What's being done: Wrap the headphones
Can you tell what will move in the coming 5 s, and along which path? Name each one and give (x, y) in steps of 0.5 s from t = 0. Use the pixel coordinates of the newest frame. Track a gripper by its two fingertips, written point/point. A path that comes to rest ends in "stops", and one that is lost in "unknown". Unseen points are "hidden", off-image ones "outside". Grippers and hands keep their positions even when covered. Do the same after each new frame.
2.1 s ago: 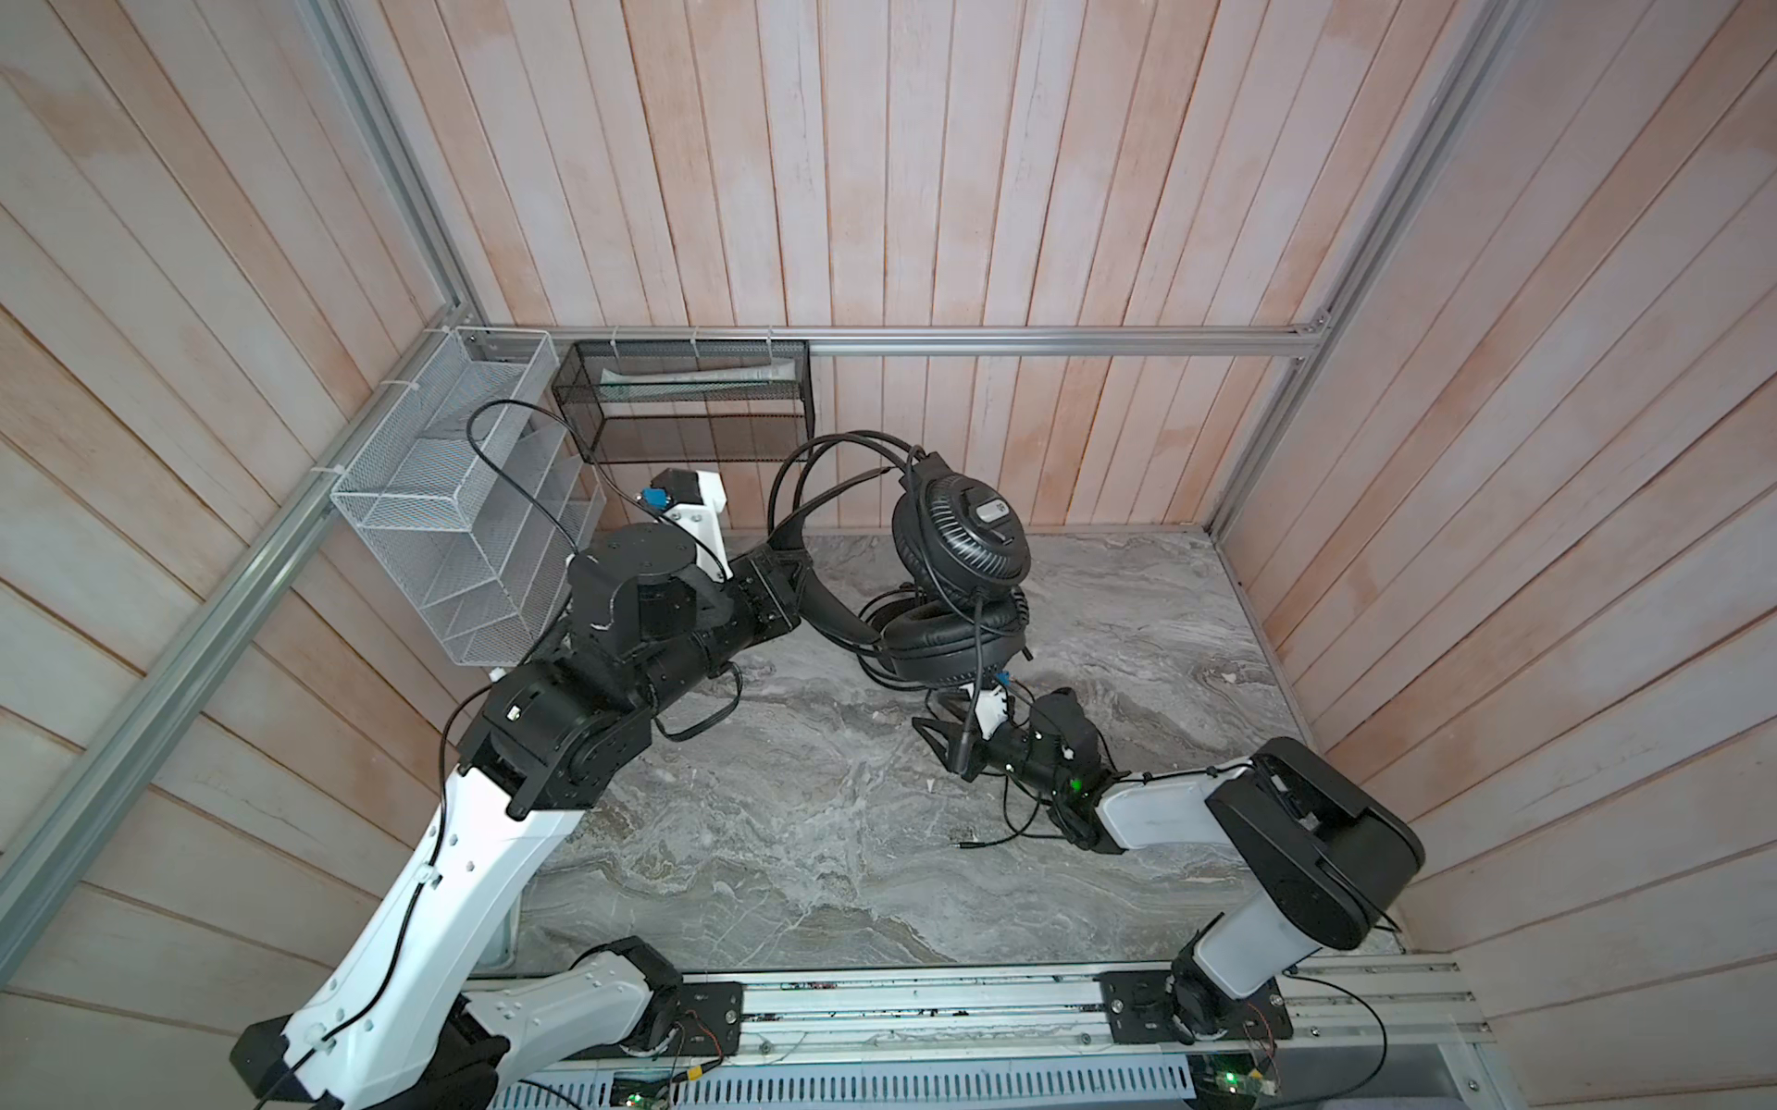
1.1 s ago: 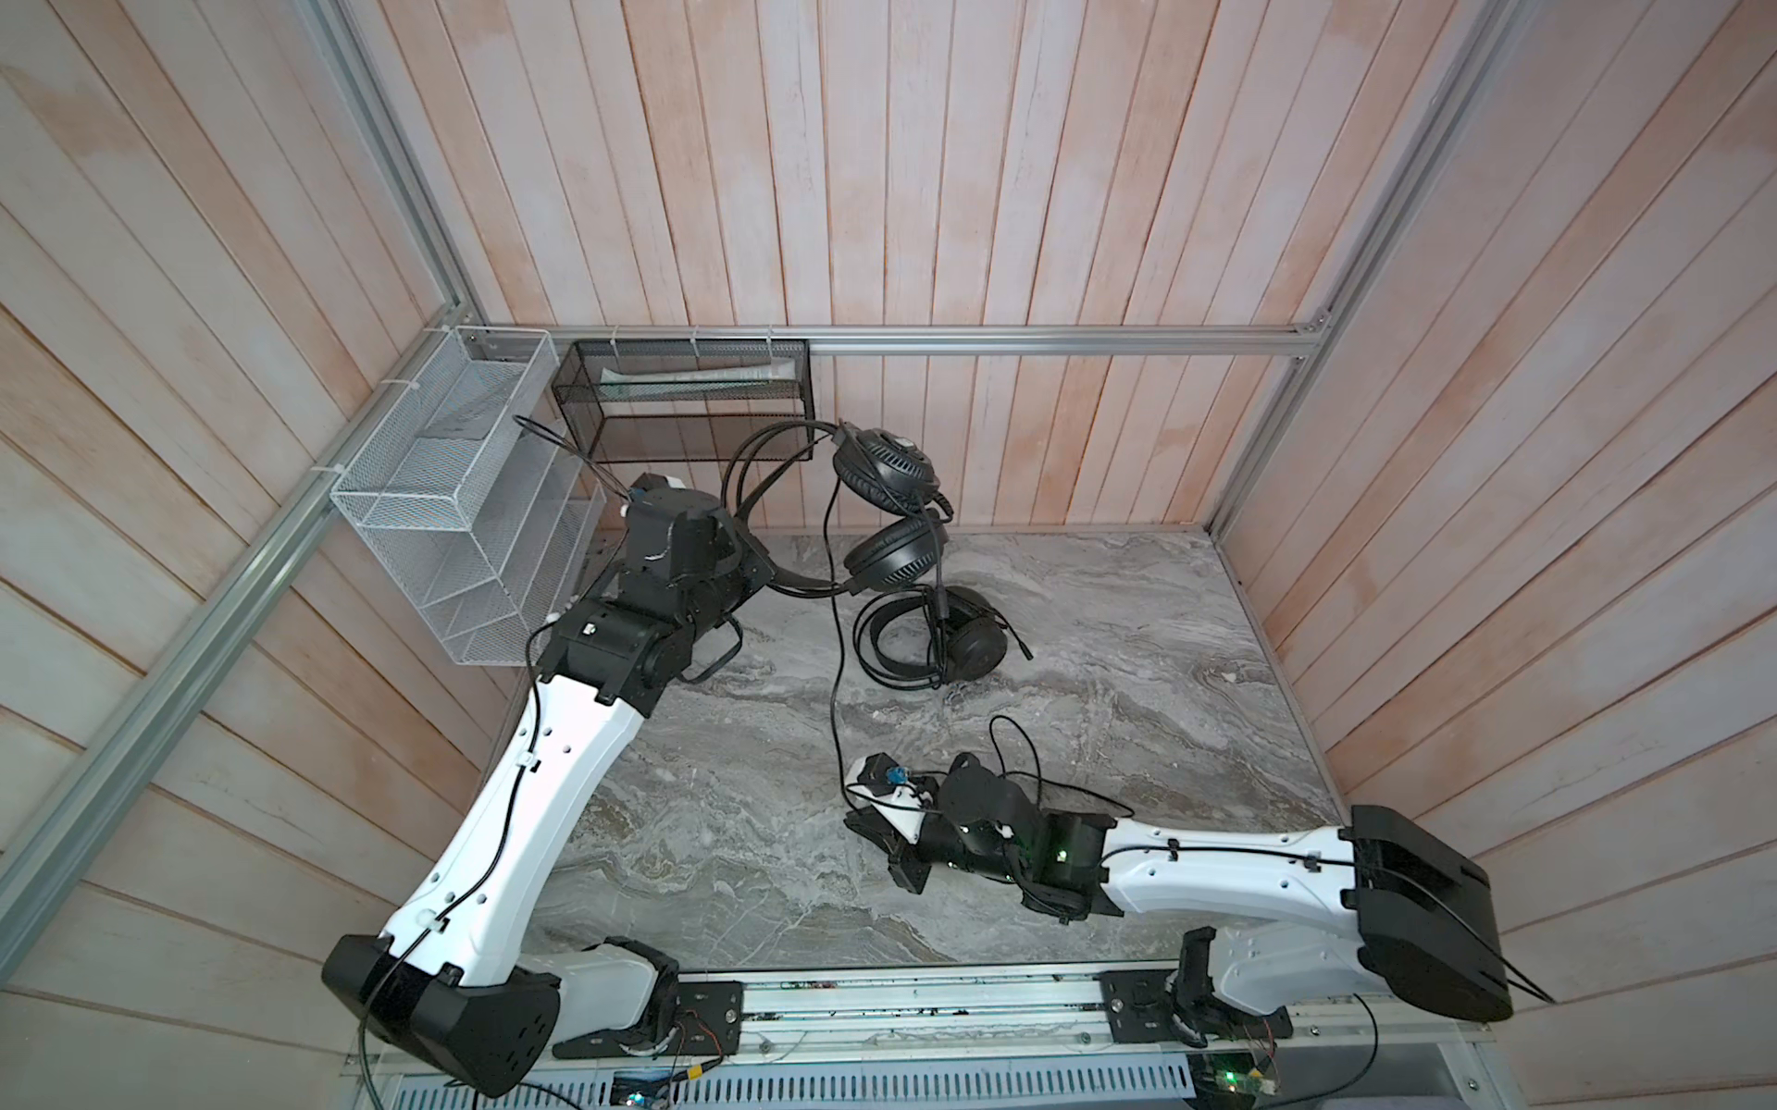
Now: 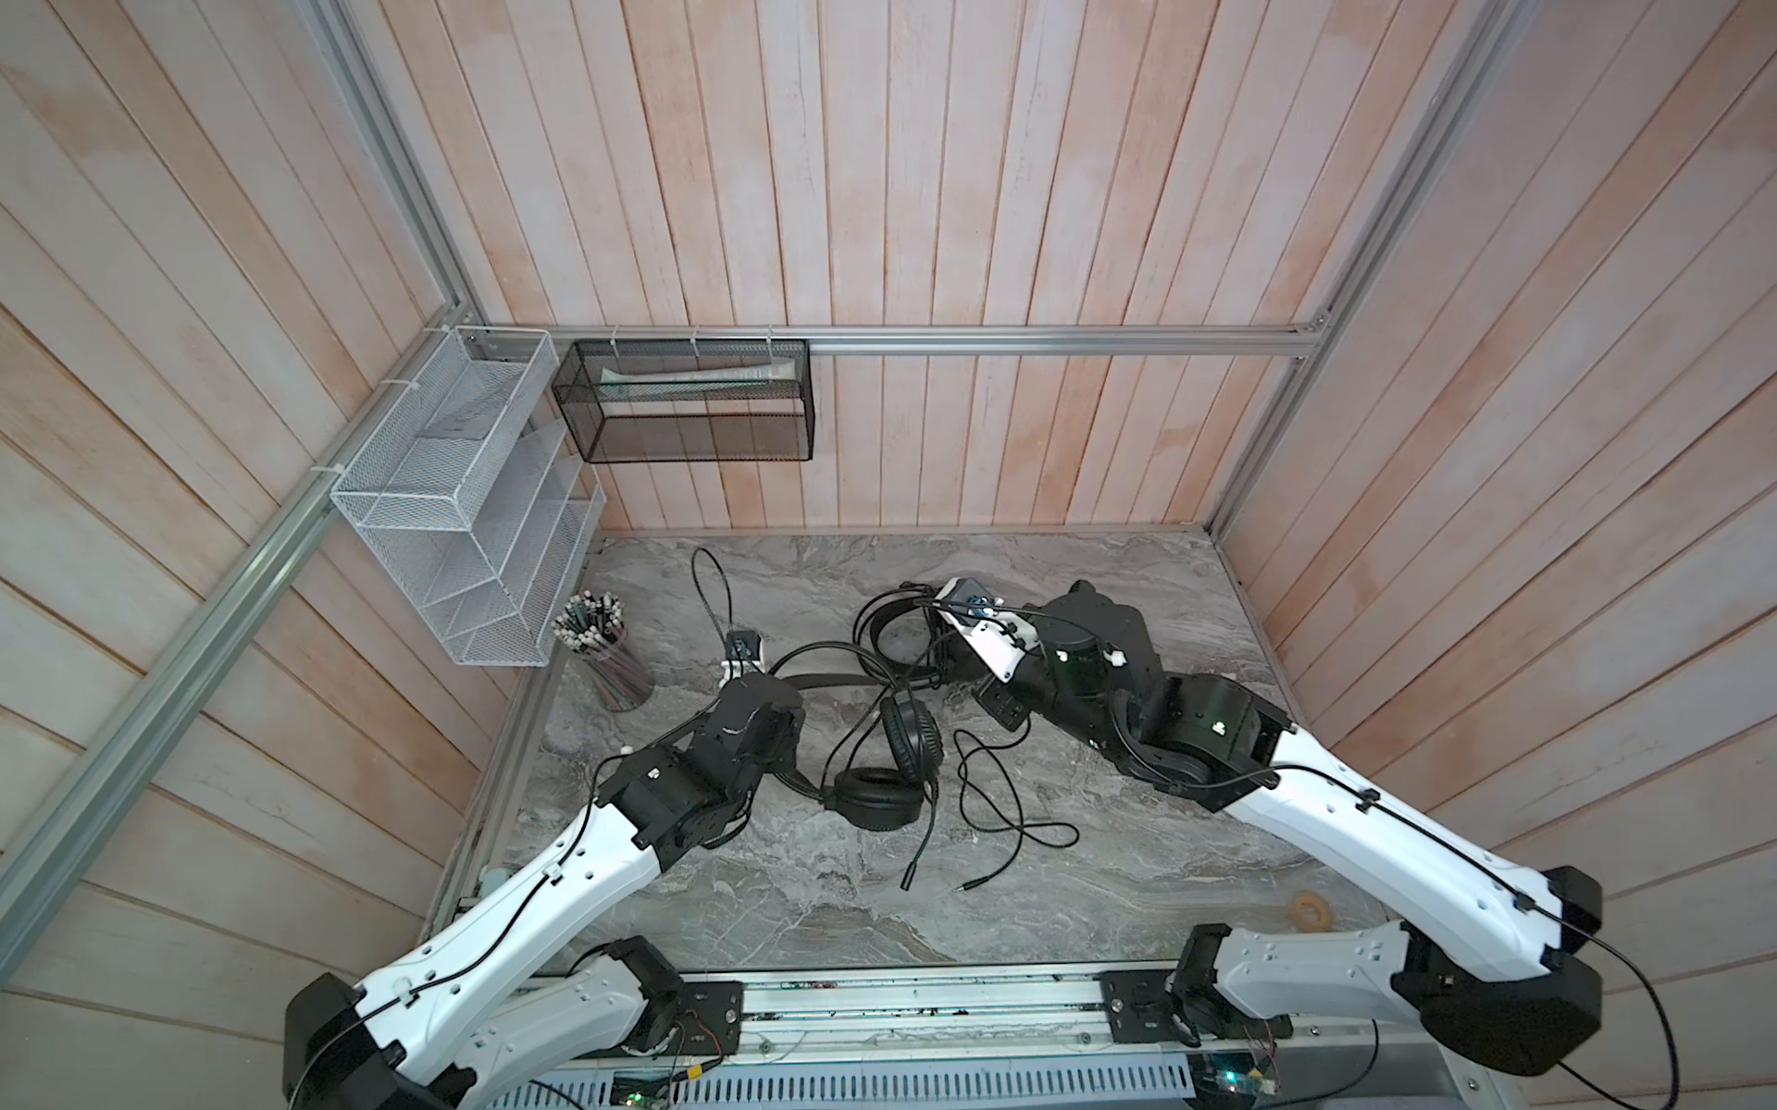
black headphones with cable: (863, 741) (866, 755) (872, 758) (895, 730) (899, 679) (870, 633) (869, 627) (869, 627) (869, 622) (863, 615) (858, 605)
robot's left gripper: (761, 709)/(764, 709) (771, 727)/(774, 727) (779, 729)/(783, 729) (806, 697)/(809, 696) (807, 658)/(809, 657) (768, 626)/(771, 625) stops
robot's right gripper: (963, 636)/(966, 632) (973, 597)/(977, 595) (956, 624)/(959, 622) (928, 674)/(956, 651) (926, 714)/(960, 684) (950, 737)/(996, 694) (936, 754)/(970, 710) (923, 759)/(942, 732) (912, 787)/(928, 754) (899, 787)/(900, 786) (892, 805)/(908, 783)

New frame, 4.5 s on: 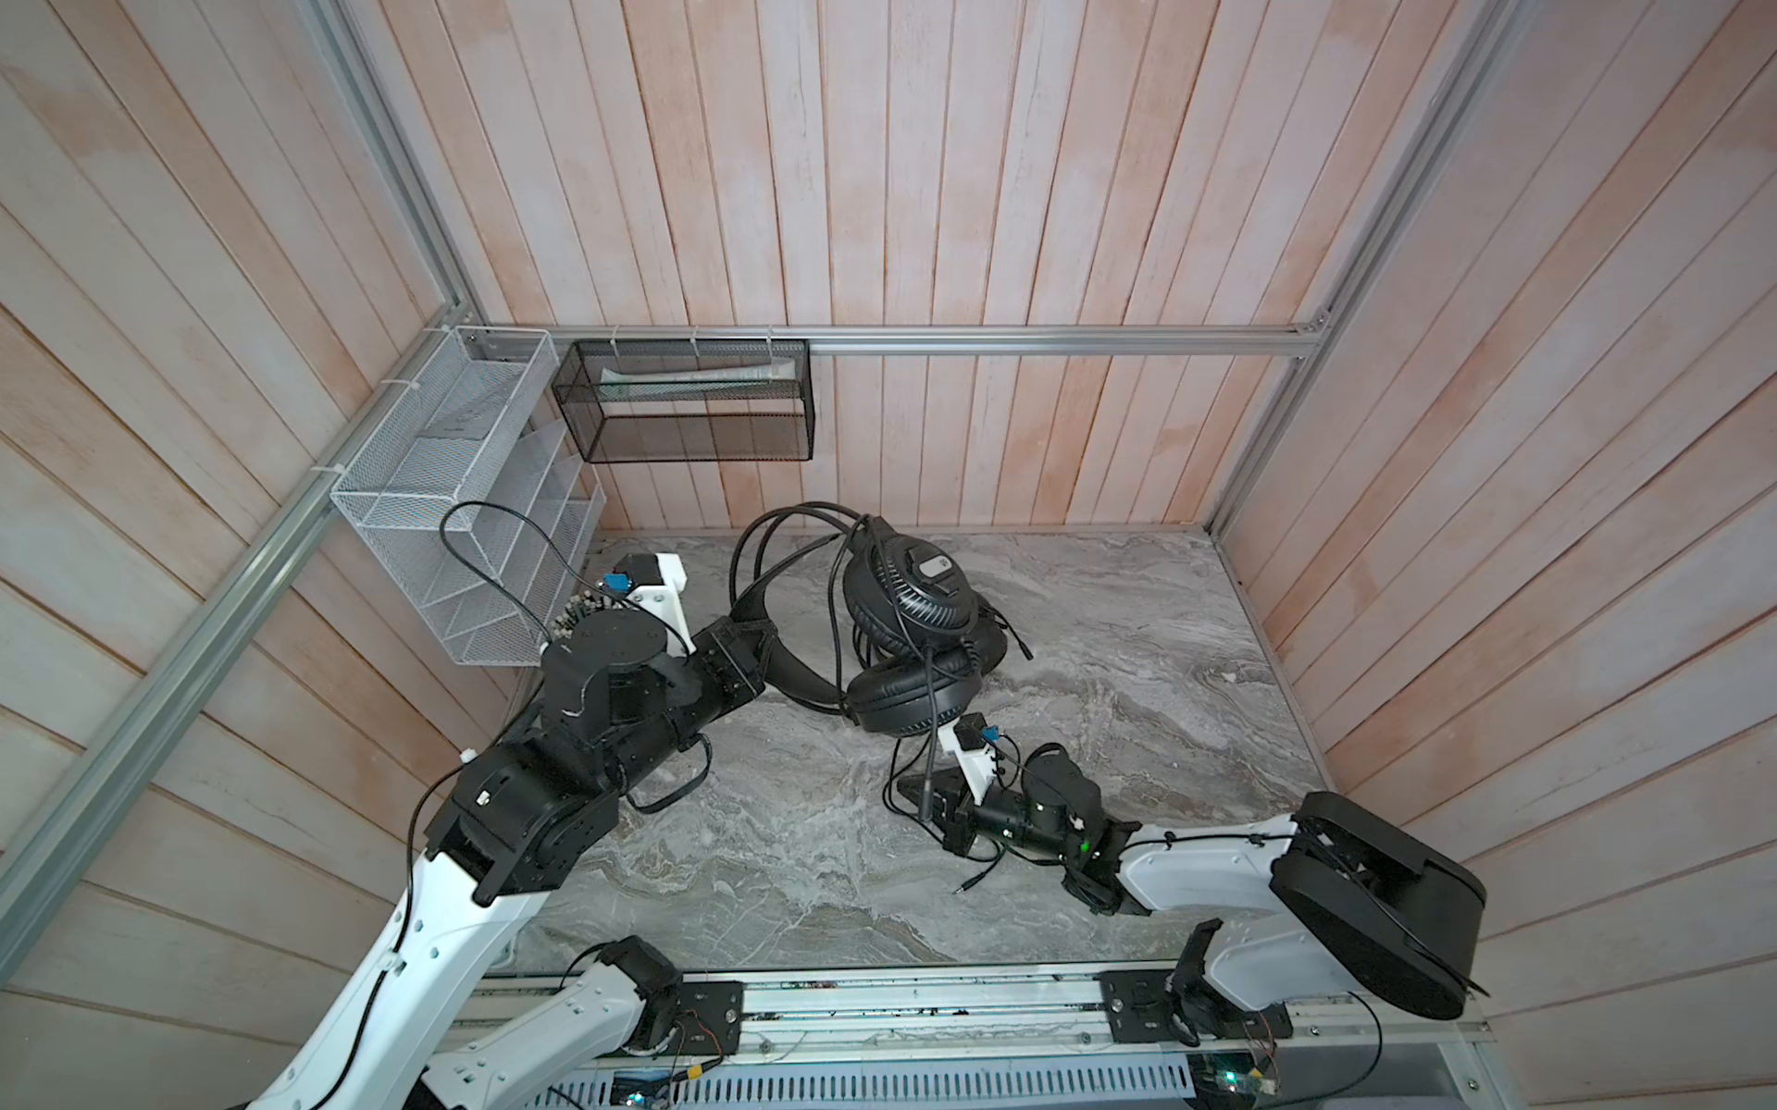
black headphones with cable: (863, 616) (858, 605) (855, 608) (851, 603) (835, 577) (830, 575) (830, 597) (823, 631) (772, 578) (779, 590) (832, 652)
robot's left gripper: (771, 629)/(774, 627) (768, 620)/(771, 619) (769, 622)/(772, 621) (768, 626)/(771, 624) (750, 605)/(752, 603) (743, 612)/(745, 609) (742, 631)/(745, 629) (728, 667)/(731, 665) (706, 634)/(708, 631) (718, 647)/(719, 644) (738, 676)/(741, 674)
robot's right gripper: (898, 787)/(900, 785) (891, 804)/(905, 784) (893, 821)/(912, 791) (872, 821)/(874, 818) (831, 871)/(832, 867) (817, 880)/(819, 876) (830, 852)/(831, 846) (842, 856)/(843, 851) (827, 912)/(828, 908) (805, 924)/(806, 919) (841, 826)/(842, 820)

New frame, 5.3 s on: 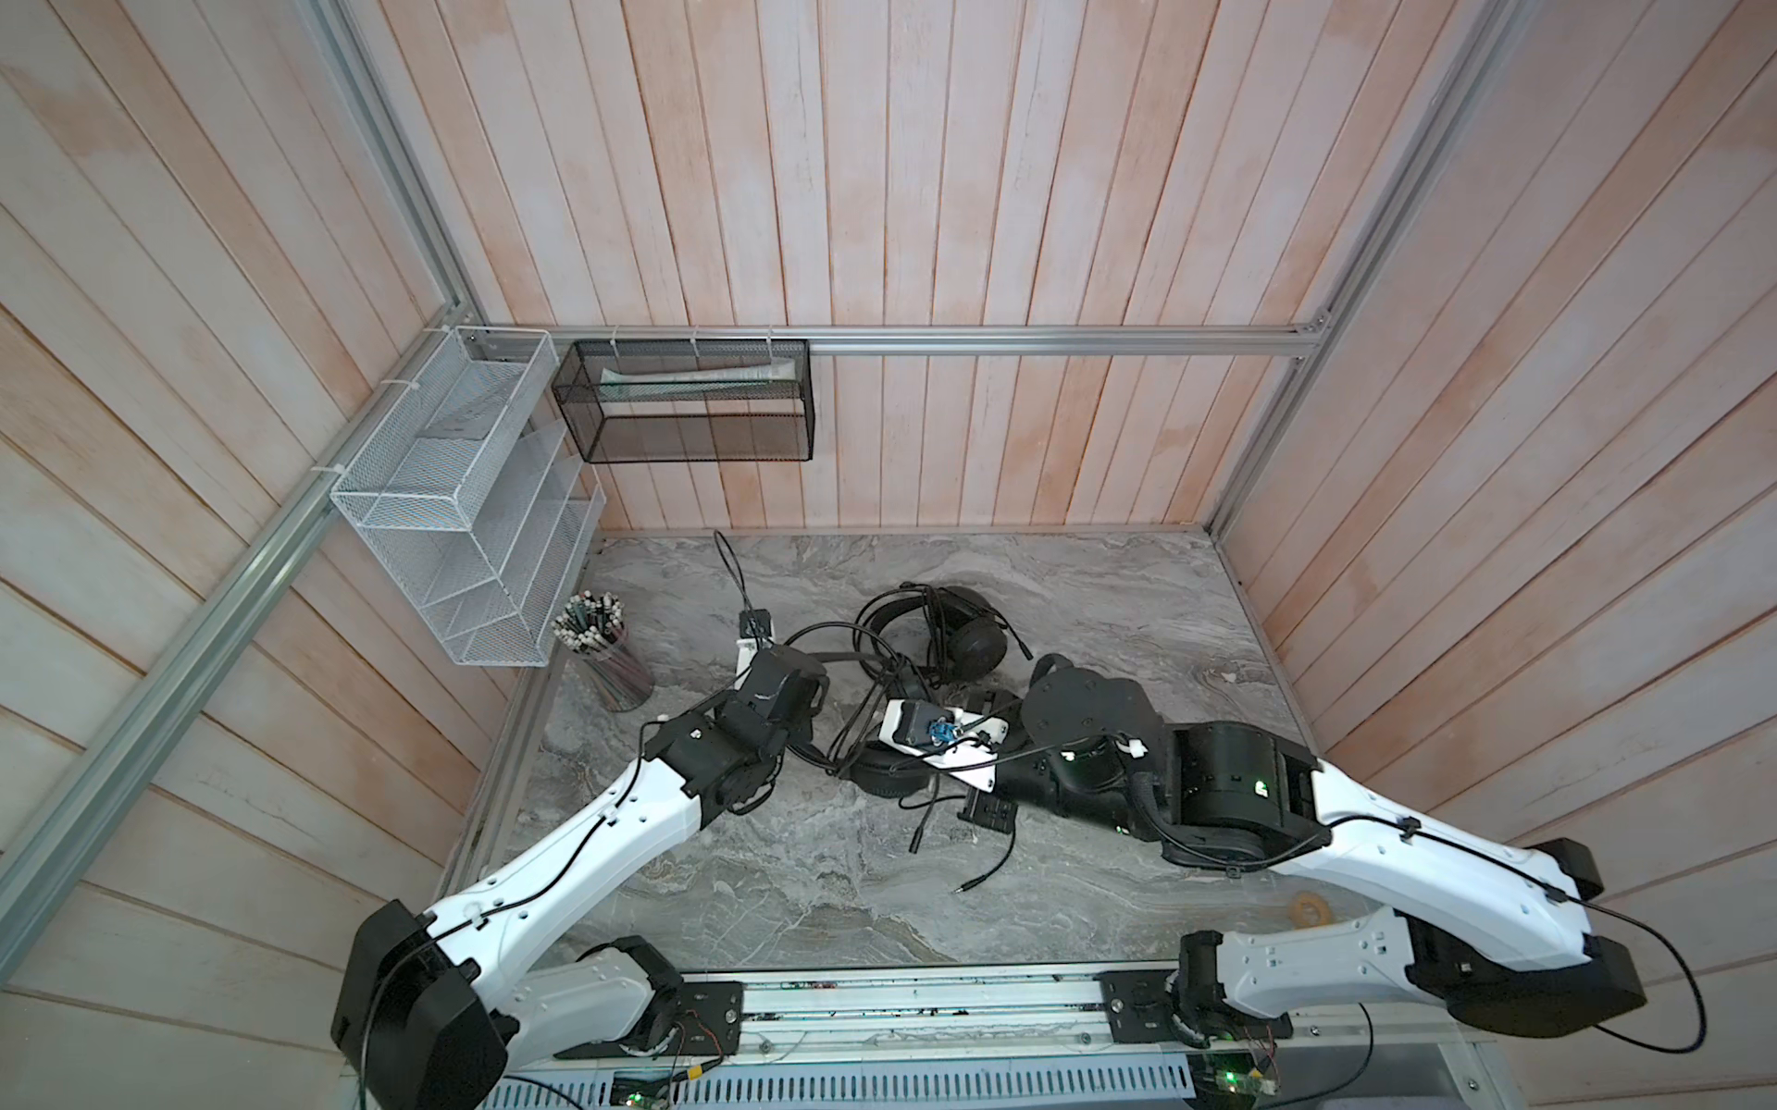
black headphones with cable: (863, 724) (861, 734) (859, 743) (862, 748) (873, 743) (890, 721) (893, 664) (893, 615) (888, 601) (880, 593) (875, 591)
robot's left gripper: (769, 688)/(773, 688) (769, 700)/(772, 700) (762, 698)/(765, 698) (766, 710)/(770, 710) (777, 709)/(780, 709) (788, 674)/(791, 674) (795, 633)/(798, 632) (797, 598)/(799, 597) (800, 594)/(802, 592) (788, 589)/(790, 588) (785, 589)/(787, 588)
robot's right gripper: (907, 743)/(908, 737) (962, 639)/(966, 635) (962, 620)/(966, 616) (942, 631)/(946, 628) (924, 644)/(932, 636) (931, 679)/(957, 648) (918, 730)/(939, 700) (897, 777)/(915, 752) (863, 767)/(882, 742) (895, 767)/(915, 738) (847, 784)/(868, 755)

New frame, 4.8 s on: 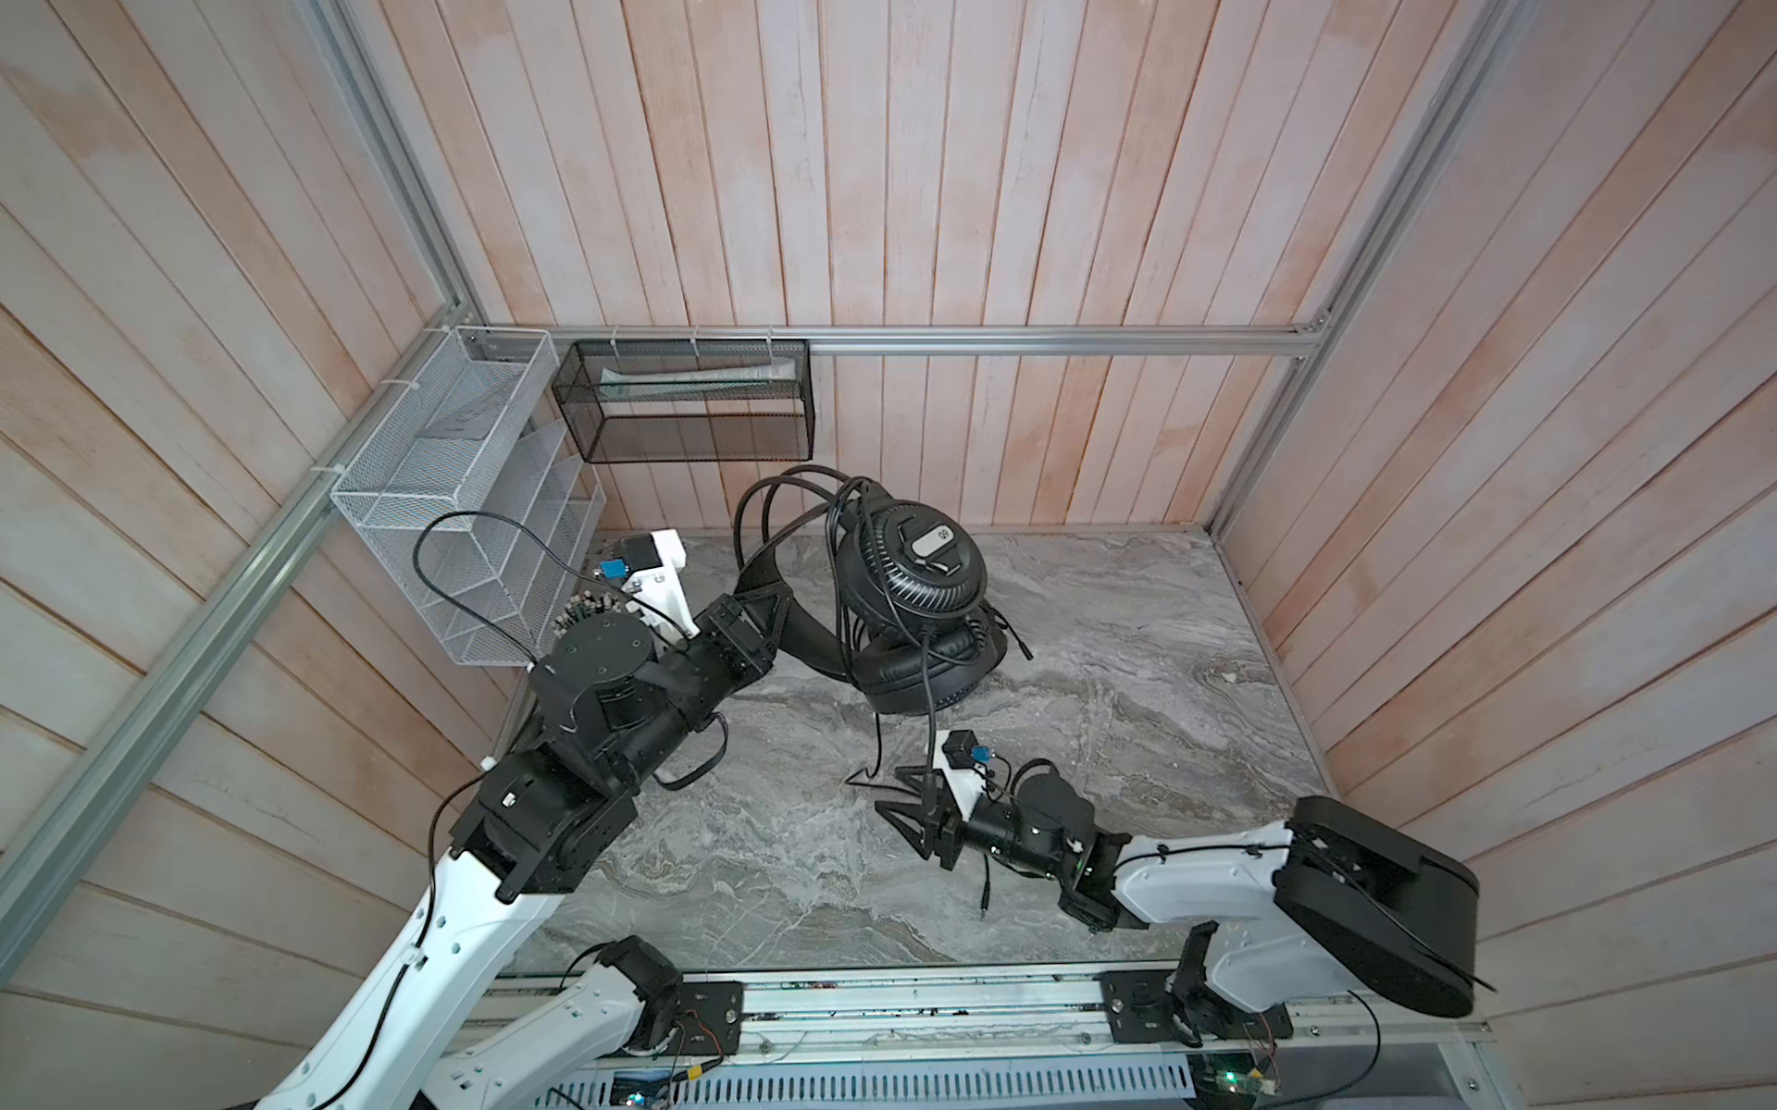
black headphones with cable: (875, 591) (865, 580) (843, 585) (839, 650) (834, 700) (830, 721) (828, 718) (821, 736) (804, 733) (787, 720) (791, 716)
robot's left gripper: (786, 589)/(788, 588) (781, 588)/(783, 586) (746, 587)/(748, 585) (758, 676)/(762, 676) (737, 695)/(741, 695) (724, 691)/(728, 692) (727, 691)/(731, 691) (731, 705)/(735, 706) (690, 704)/(694, 704) stops
robot's right gripper: (876, 805)/(895, 773) (848, 765)/(850, 763) (798, 882)/(800, 877) (868, 755)/(869, 749) (950, 679)/(952, 673) (974, 590)/(978, 587) (952, 577)/(956, 574) (939, 589)/(942, 586) (897, 726)/(898, 720) (783, 874)/(783, 868) (900, 804)/(901, 798)

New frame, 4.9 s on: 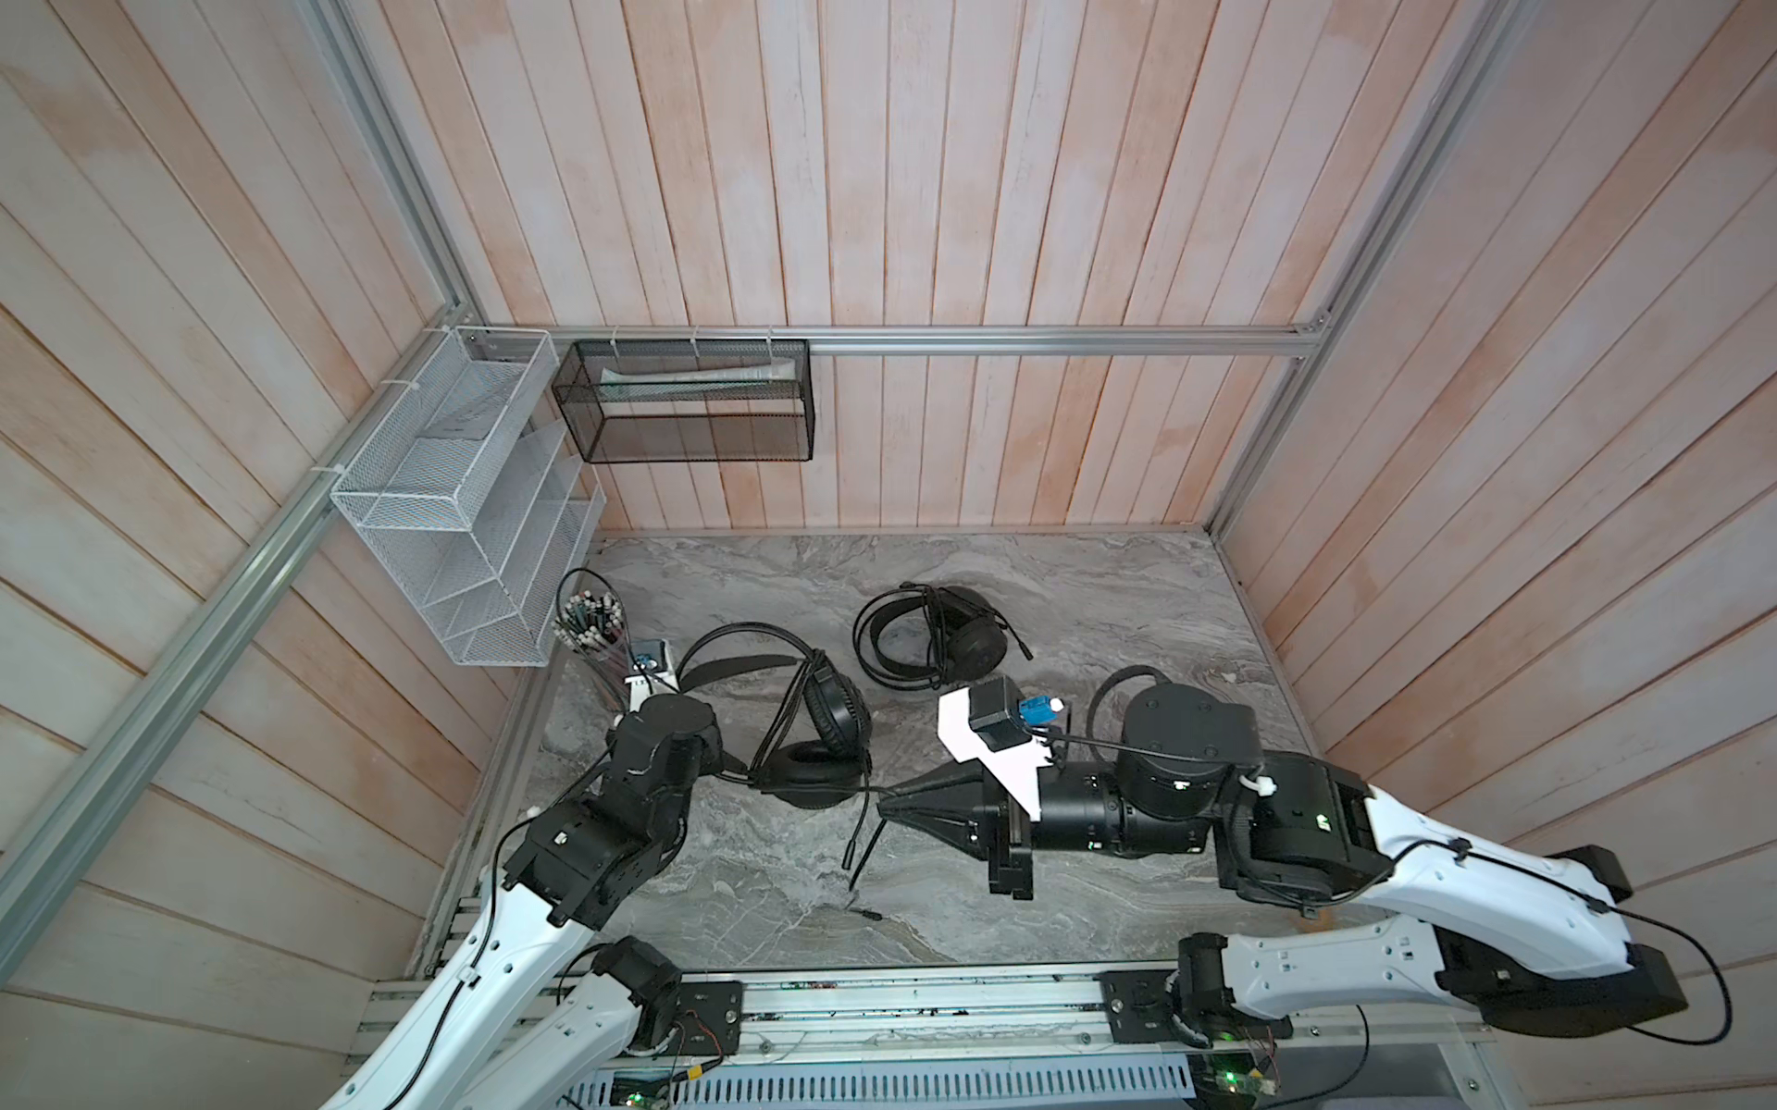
black headphones with cable: (788, 716) (800, 716) (830, 752) (833, 744) (852, 691) (860, 621) (869, 605) (869, 594) stops
robot's left gripper: (676, 701)/(680, 701) (694, 692)/(698, 692) (736, 709)/(740, 710) (738, 701)/(742, 702) (741, 656)/(744, 655) (752, 608)/(755, 607) (765, 597)/(768, 595) stops
robot's right gripper: (880, 810)/(881, 803) (963, 739)/(966, 734) (964, 594)/(967, 591) (922, 612)/(926, 609) (902, 692)/(917, 673) (918, 732)/(935, 698) (903, 735)/(919, 703) (884, 731)/(901, 711) (872, 733)/(889, 710) (878, 721)/(880, 719) (845, 765)/(847, 762)

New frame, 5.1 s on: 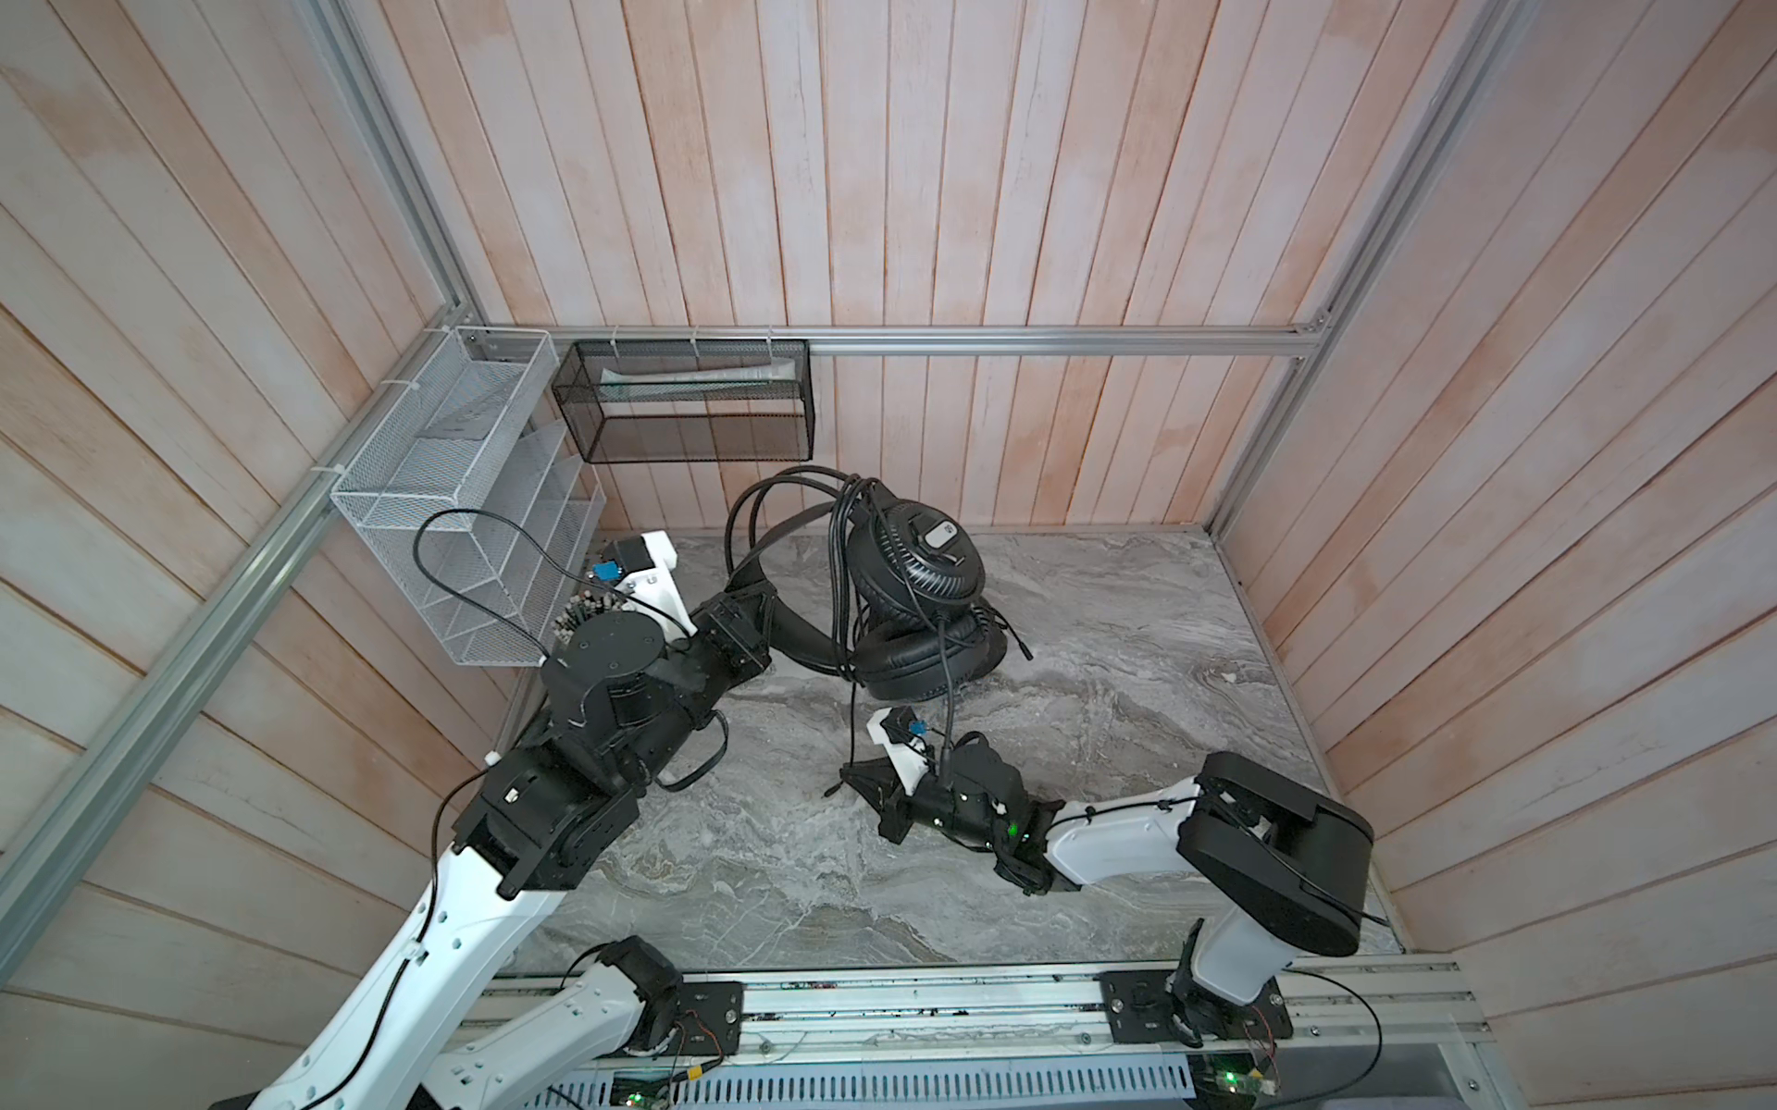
black headphones with cable: (866, 586) (842, 584) (818, 583) (830, 645) (853, 712) stops
robot's left gripper: (769, 588)/(772, 586) (753, 590)/(756, 588) (725, 598)/(728, 596) (728, 673)/(731, 672) (767, 708)/(771, 707) (776, 707)/(779, 707) (771, 708)/(774, 708) (764, 712)/(768, 712) (765, 704)/(768, 704) (764, 695)/(768, 695) (766, 688)/(769, 688)
robot's right gripper: (841, 773)/(843, 771) (816, 822)/(819, 819) (798, 884)/(800, 880) (807, 852)/(809, 847) (909, 686)/(912, 682) (938, 630)/(941, 626) (935, 637)/(938, 634) (926, 655)/(929, 653) (925, 669)/(944, 654) (928, 680)/(952, 662) (929, 685)/(964, 660)

